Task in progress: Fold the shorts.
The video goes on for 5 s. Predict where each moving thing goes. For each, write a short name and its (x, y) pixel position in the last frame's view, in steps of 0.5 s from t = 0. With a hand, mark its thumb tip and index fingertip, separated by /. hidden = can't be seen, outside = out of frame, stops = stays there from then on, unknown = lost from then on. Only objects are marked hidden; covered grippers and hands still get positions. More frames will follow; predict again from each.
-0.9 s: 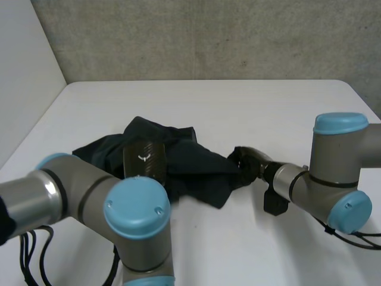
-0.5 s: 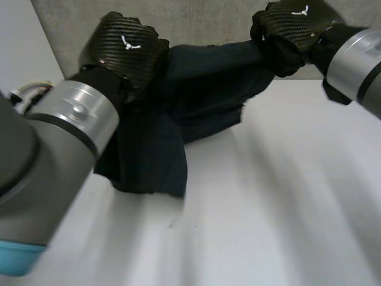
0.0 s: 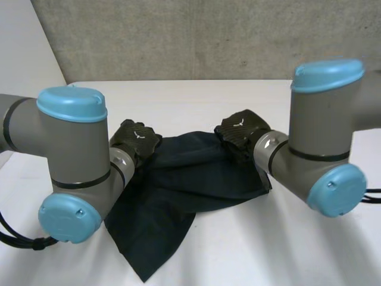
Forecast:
black shorts: (175, 191) (173, 191) (182, 155) (164, 17) (179, 147) (182, 164) (180, 170) (179, 175) (178, 172) (178, 166) (178, 159)
left robot hand: (152, 159)/(158, 145) (110, 176)/(117, 161) (110, 124)/(114, 108) outside (98, 45)/(99, 24) (127, 72)/(129, 55) (144, 145)/(151, 114) (149, 226)/(157, 185) (139, 258)/(145, 223) (128, 222)/(133, 193) (117, 186)/(121, 162)
right robot hand: (229, 153)/(218, 136) (232, 155)/(220, 138) (231, 99)/(222, 82) outside (255, 67)/(245, 46) (250, 93)/(243, 76) (260, 150)/(239, 117) (266, 190)/(241, 154) (261, 195)/(247, 171) (260, 199)/(246, 173) (258, 202)/(245, 175)

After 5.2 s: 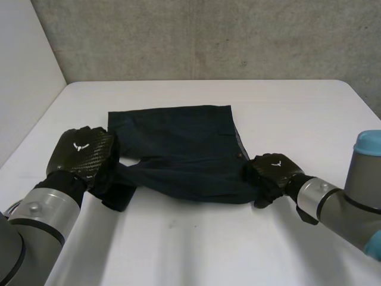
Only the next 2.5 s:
black shorts: (177, 156) (195, 162) (212, 168) (222, 164) (224, 161) (224, 161)
left robot hand: (113, 172)/(116, 150) (126, 152)/(129, 134) (138, 133)/(142, 117) (159, 119)/(167, 86) (160, 135)/(170, 91) (145, 166)/(153, 127)
right robot hand: (257, 204)/(244, 176) (276, 183)/(265, 160) (295, 163)/(285, 144) (304, 138)/(293, 106) (304, 151)/(294, 110) (303, 190)/(294, 152)

